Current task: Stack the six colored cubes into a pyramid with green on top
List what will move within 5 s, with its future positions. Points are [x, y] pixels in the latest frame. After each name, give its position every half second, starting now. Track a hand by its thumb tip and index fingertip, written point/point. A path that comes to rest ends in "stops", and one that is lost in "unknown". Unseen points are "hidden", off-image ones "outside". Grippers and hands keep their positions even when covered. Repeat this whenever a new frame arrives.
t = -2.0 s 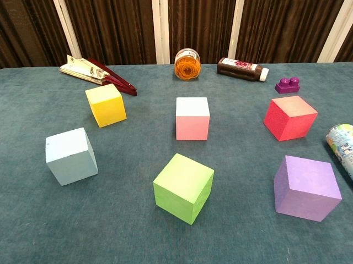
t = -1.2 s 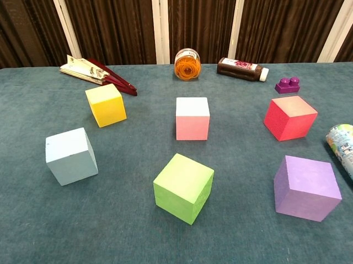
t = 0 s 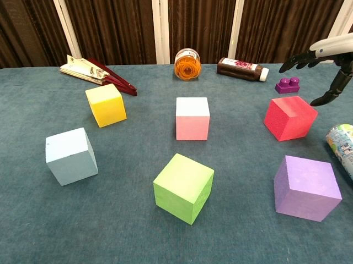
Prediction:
red cube: [290, 118] [290, 118] [290, 118] [290, 118] [289, 117] [285, 112] [275, 107] [249, 115] [233, 114] [224, 113] [223, 113]
right robot hand: [312, 104]/[280, 71] [309, 118]/[277, 88] [305, 122]/[279, 98] [305, 121]/[282, 98] [302, 119]/[283, 97] [296, 113]/[278, 90] [280, 108]/[273, 86] [252, 116]/[248, 93] [236, 114]/[233, 92] [225, 114]/[225, 91] [225, 114]/[224, 92]

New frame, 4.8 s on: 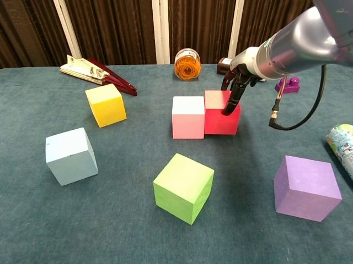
right robot hand: [223, 113]/[223, 91] [227, 116]/[226, 94] [226, 117]/[225, 95] [225, 119]/[224, 97] [224, 120]/[223, 98] [224, 121]/[223, 98] [225, 124]/[222, 98] [226, 122]/[222, 93] [268, 110]/[257, 77] outside outside

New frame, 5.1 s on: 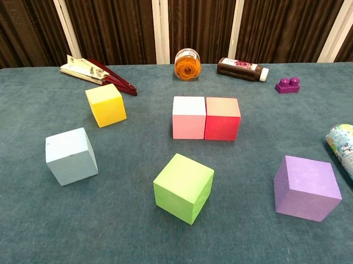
yellow cube: [106, 105] [106, 105] [106, 105] [106, 105] [106, 105] [107, 105] [107, 102] [84, 89] [34, 90] [50, 100] [56, 110]
left robot hand: outside [38, 66]/[83, 30] [44, 81]/[85, 46] [65, 91]/[101, 58] [82, 100]/[118, 71] [90, 107]/[124, 82] [92, 104]/[118, 84] [68, 93]/[90, 66] [20, 96]/[32, 68] [43, 105]/[49, 78] [49, 116]/[57, 83]

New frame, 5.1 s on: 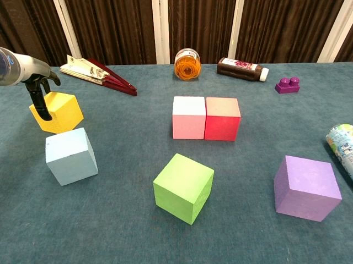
yellow cube: [57, 112] [57, 112] [57, 112] [57, 112] [57, 112] [57, 112] [58, 112] [55, 110] [64, 97] [96, 101] [125, 107]
left robot hand: [49, 119]/[58, 84] [35, 91]/[54, 53] [38, 99]/[75, 65] [37, 109]/[75, 78] [38, 113]/[71, 83] [44, 116]/[73, 90] [50, 117]/[74, 95] [48, 114]/[70, 92] [58, 100]/[77, 77] [93, 104]/[108, 79] [125, 110]/[137, 85]

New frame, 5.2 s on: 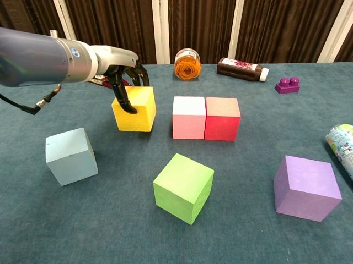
yellow cube: [135, 109] [138, 109] [147, 112] [150, 112] [152, 114] [153, 116] stops
left robot hand: [136, 112]/[147, 87] [140, 113]/[149, 87] [149, 116]/[158, 91] [153, 116]/[161, 91] [155, 118]/[163, 92] [156, 120]/[165, 95] [158, 120]/[166, 95] [159, 122]/[167, 96] [161, 122]/[170, 96] [156, 115]/[169, 79] [114, 77]/[131, 36]

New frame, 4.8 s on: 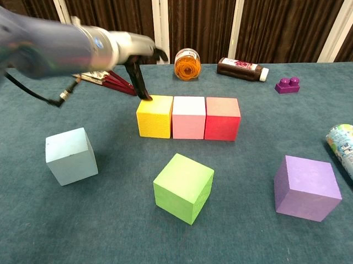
left robot hand: [151, 99]/[167, 60] [60, 43]/[77, 0] outside outside outside outside outside outside outside outside outside
right robot hand: outside outside outside [352, 182]/[349, 122] [336, 191]/[322, 128] [324, 198]/[307, 137] [322, 202]/[305, 138] [320, 208]/[301, 142] [317, 209]/[298, 152] [312, 206]/[295, 157] [307, 204]/[292, 158]

